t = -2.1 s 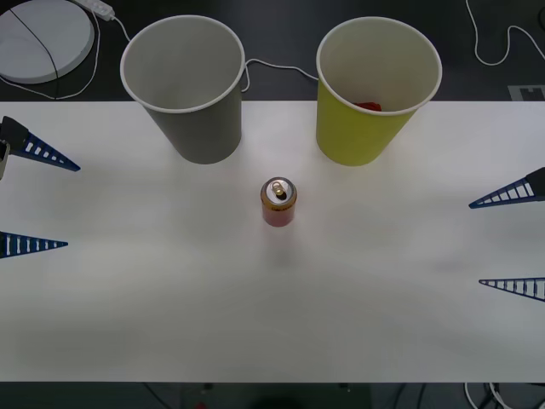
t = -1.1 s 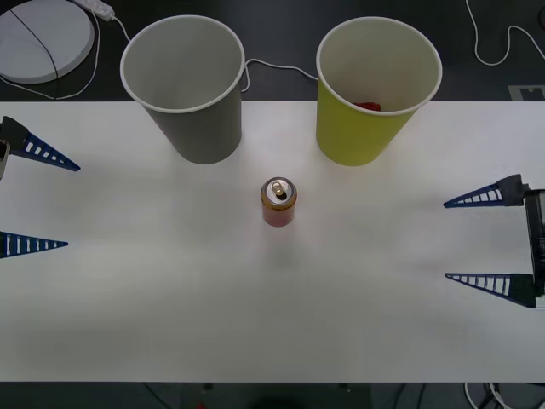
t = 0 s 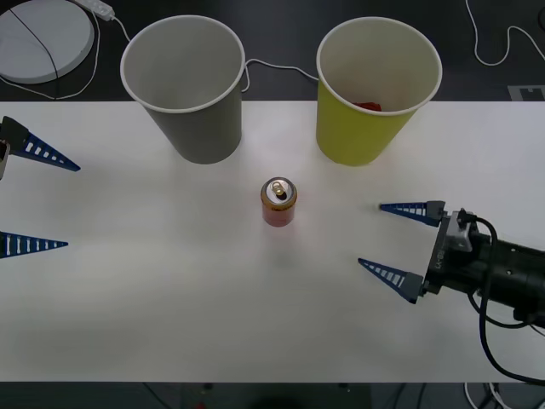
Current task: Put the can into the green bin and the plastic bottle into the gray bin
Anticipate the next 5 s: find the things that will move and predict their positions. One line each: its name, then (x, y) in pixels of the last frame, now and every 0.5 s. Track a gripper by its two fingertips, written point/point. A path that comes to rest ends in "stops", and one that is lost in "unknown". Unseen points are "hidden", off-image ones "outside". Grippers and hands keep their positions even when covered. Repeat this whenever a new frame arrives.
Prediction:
red and gold soda can: (278, 202) (278, 202) (278, 202) (278, 202) (278, 200) (277, 198) (279, 197) (289, 195) (326, 203) (371, 198) (407, 188)
robot's right gripper: (361, 261)/(380, 210) (333, 253)/(360, 209) (304, 245)/(336, 206) (282, 236)/(314, 198) (253, 220)/(284, 184) (247, 216)/(276, 181) (260, 201)/(268, 192) (273, 199)/(280, 189) (310, 208)/(316, 197) (355, 205)/(359, 194) (388, 197)/(392, 187)

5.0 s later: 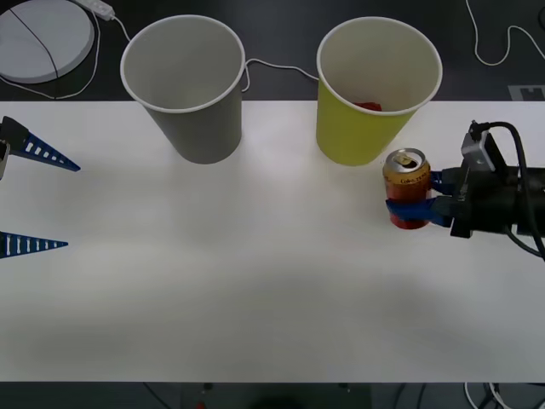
red and gold soda can: (407, 188) (450, 171) (486, 145) (491, 94) (467, 47) (425, 28) (401, 32) (371, 115) stops
robot's right gripper: (388, 197)/(392, 187) (428, 180)/(432, 170) (461, 160)/(466, 152) (469, 118)/(476, 110) (439, 60)/(447, 53) (404, 47)/(413, 39) (380, 53)/(399, 33) (382, 55)/(414, 16) (422, 62)/(445, 19) (473, 113)/(472, 52) (508, 173)/(497, 102)

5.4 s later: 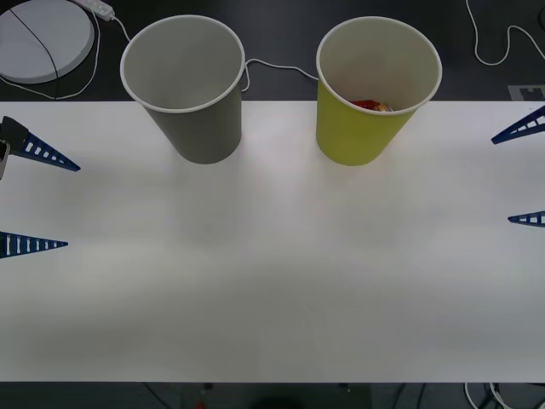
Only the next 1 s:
robot's right gripper: (511, 219)/(495, 146) (508, 247)/(493, 177) (500, 259)/(486, 189)

